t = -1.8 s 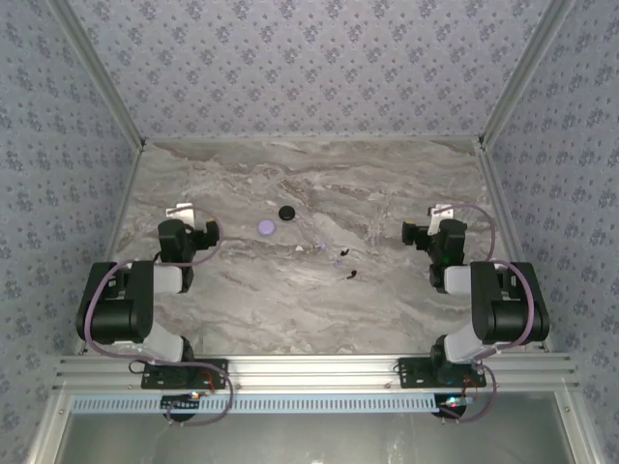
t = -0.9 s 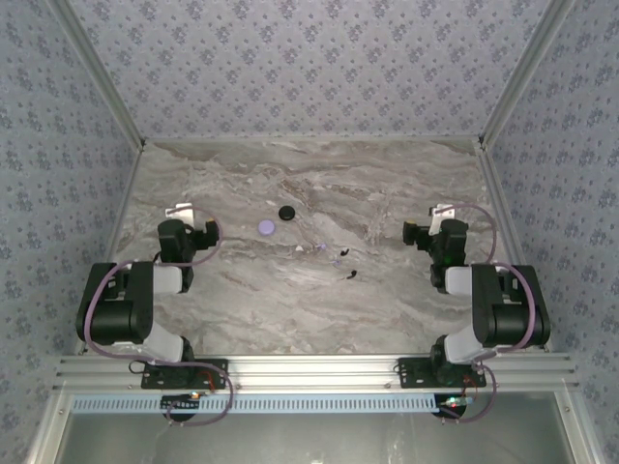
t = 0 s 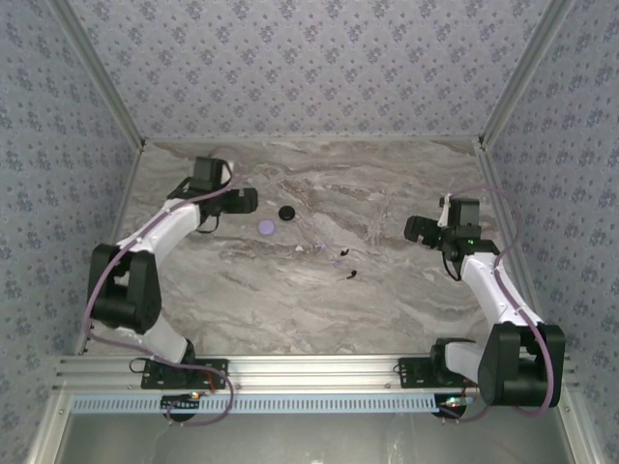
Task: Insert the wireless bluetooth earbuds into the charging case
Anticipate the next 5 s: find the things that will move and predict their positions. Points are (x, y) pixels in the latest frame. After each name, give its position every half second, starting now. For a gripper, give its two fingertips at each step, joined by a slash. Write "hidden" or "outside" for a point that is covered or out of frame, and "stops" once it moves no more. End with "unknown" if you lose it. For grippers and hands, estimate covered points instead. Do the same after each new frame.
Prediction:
black round charging case: (286, 213) (286, 213) hidden hidden hidden hidden hidden hidden (313, 225) stops
robot's left gripper: (219, 200)/(251, 199) (260, 201)/(288, 210) (276, 211)/(299, 222) (277, 209)/(295, 218) (285, 213)/(299, 219) (304, 224)/(320, 227) (306, 224)/(329, 226) (284, 207)/(299, 206) (291, 219)/(299, 218) (295, 221)/(300, 220) (297, 224)/(303, 224)
robot's right gripper: (412, 226)/(444, 235) (403, 241)/(435, 251) (404, 247)/(437, 256) (405, 247)/(437, 257) (404, 247)/(437, 257) (403, 248)/(436, 257) (391, 251)/(423, 259) (349, 223)/(370, 225) (333, 223)/(338, 224) (325, 229)/(328, 229) (323, 227)/(325, 227)

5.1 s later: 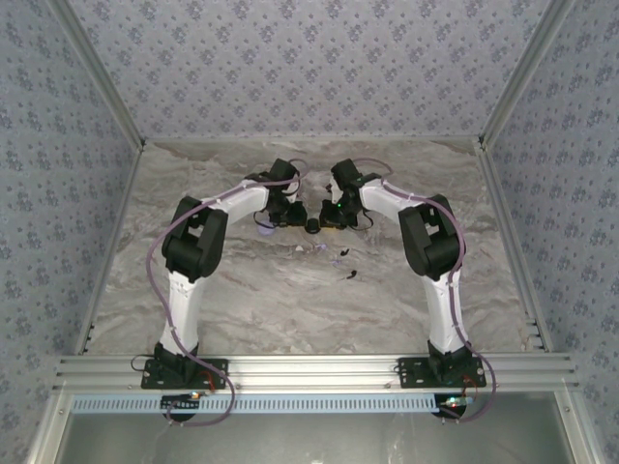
black round charging case: (312, 225) (313, 226) (313, 226) (313, 226) (313, 226) (313, 226) (313, 226) (313, 227) (314, 228) (312, 229) (308, 207)
robot's left gripper: (298, 226)/(303, 225) (294, 231)/(301, 231) (284, 222)/(295, 219) (291, 225)/(303, 220) (295, 229)/(307, 224) (301, 229)/(311, 224) (304, 228)/(312, 224) (308, 228)/(315, 223) (310, 227)/(315, 224) (308, 230)/(312, 228) (302, 204)/(305, 203)
robot's right gripper: (323, 226)/(325, 227) (325, 226)/(329, 227) (326, 219)/(333, 221) (319, 220)/(326, 222) (319, 222)/(325, 225) (319, 224)/(324, 226) (318, 223)/(322, 226) (319, 223)/(323, 226) (320, 223)/(325, 226) (327, 224)/(335, 228) (343, 204)/(352, 206)

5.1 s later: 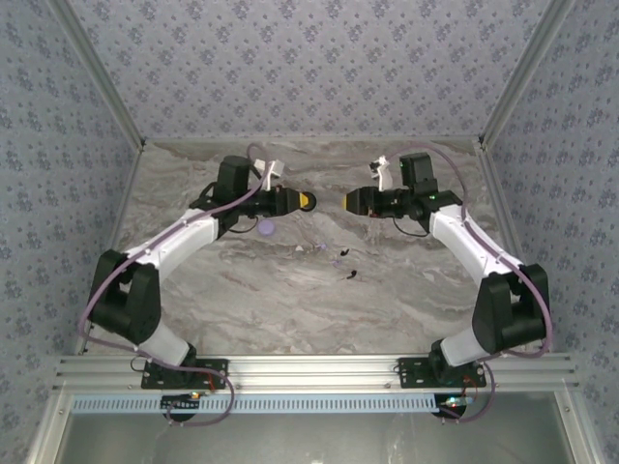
robot's left gripper: (301, 202)/(305, 201) (301, 202)/(303, 202) (308, 208)/(310, 209) (309, 209)/(311, 210) (307, 208)/(313, 211) (304, 206)/(310, 209) (308, 204)/(313, 207) (306, 203)/(311, 205) (305, 203)/(310, 205) (308, 205)/(311, 206) (308, 209)/(310, 211)
robot's right gripper: (342, 204)/(352, 205) (327, 211)/(334, 210) (318, 204)/(325, 201) (316, 209)/(319, 208) (316, 208)/(318, 207) (313, 202)/(315, 201) (313, 202)/(315, 201) (313, 202)/(315, 200) (313, 201)/(315, 200) (313, 202)/(315, 201) (316, 205)/(322, 202)

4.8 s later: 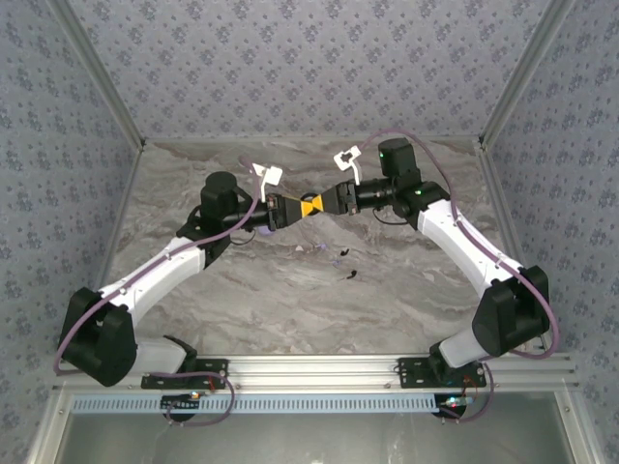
black round charging case: (310, 204) (311, 207) (311, 210) (313, 214) (315, 216) (312, 220) (307, 222) stops
robot's left gripper: (308, 206)/(311, 207) (307, 207)/(311, 211) (309, 209)/(312, 214) (311, 214)/(313, 219) (312, 219)/(314, 224) (309, 221)/(311, 227) (303, 224)/(305, 229) stops
robot's right gripper: (313, 203)/(317, 201) (322, 206)/(330, 203) (320, 214)/(330, 210) (322, 212)/(332, 207) (327, 205)/(339, 202) (356, 209)/(371, 209) (352, 268)/(360, 268) (342, 275)/(345, 275) (340, 273)/(344, 273) (347, 278)/(351, 277) (357, 281)/(363, 280)

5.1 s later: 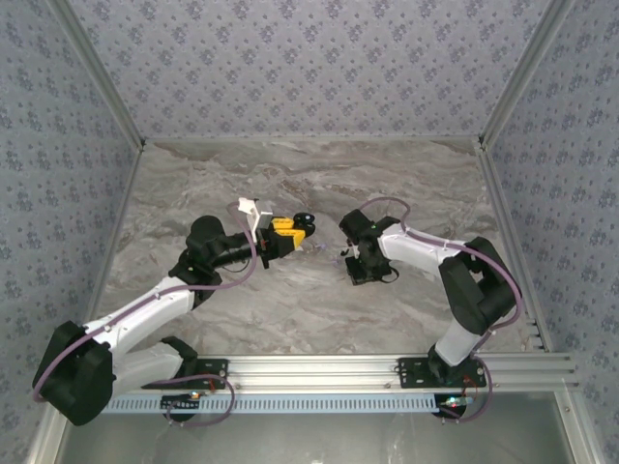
black earbud: hidden (364, 279) (362, 280) (360, 280) (358, 280) (355, 280) (354, 281) (352, 282) stops
robot's right gripper: (359, 281)/(365, 280) (358, 274)/(372, 272) (359, 277)/(376, 277) (356, 278)/(371, 278) (346, 276)/(359, 275) (344, 274)/(355, 272) (347, 278)/(358, 276) (344, 280)/(352, 278) (346, 279)/(350, 278) (347, 276)/(351, 274) (342, 271)/(357, 266)

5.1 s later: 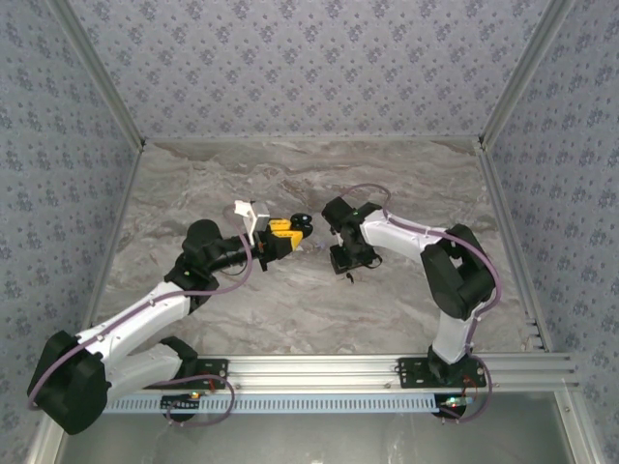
black round charging case: (301, 225) (301, 225) (301, 225) (302, 227) (302, 227) (302, 228) (304, 232) (306, 236) (307, 238) (311, 241) (314, 242)
robot's left gripper: (298, 228)/(300, 233) (298, 228)/(300, 233) (297, 228)/(300, 233) (298, 230)/(300, 235) (298, 230)/(300, 235) (298, 230)/(300, 235) (298, 231)/(300, 236) (303, 239)/(305, 243) (302, 242)/(306, 244) (309, 244)/(312, 246) (314, 241)/(317, 243)
robot's right gripper: (342, 269)/(356, 265) (346, 278)/(357, 276) (346, 278)/(355, 277) (346, 278)/(355, 277) (347, 277)/(354, 276) (346, 277)/(354, 276) (349, 276)/(353, 275) (346, 262)/(349, 262) (350, 251)/(353, 250) (345, 239)/(349, 238) (334, 227)/(338, 226)

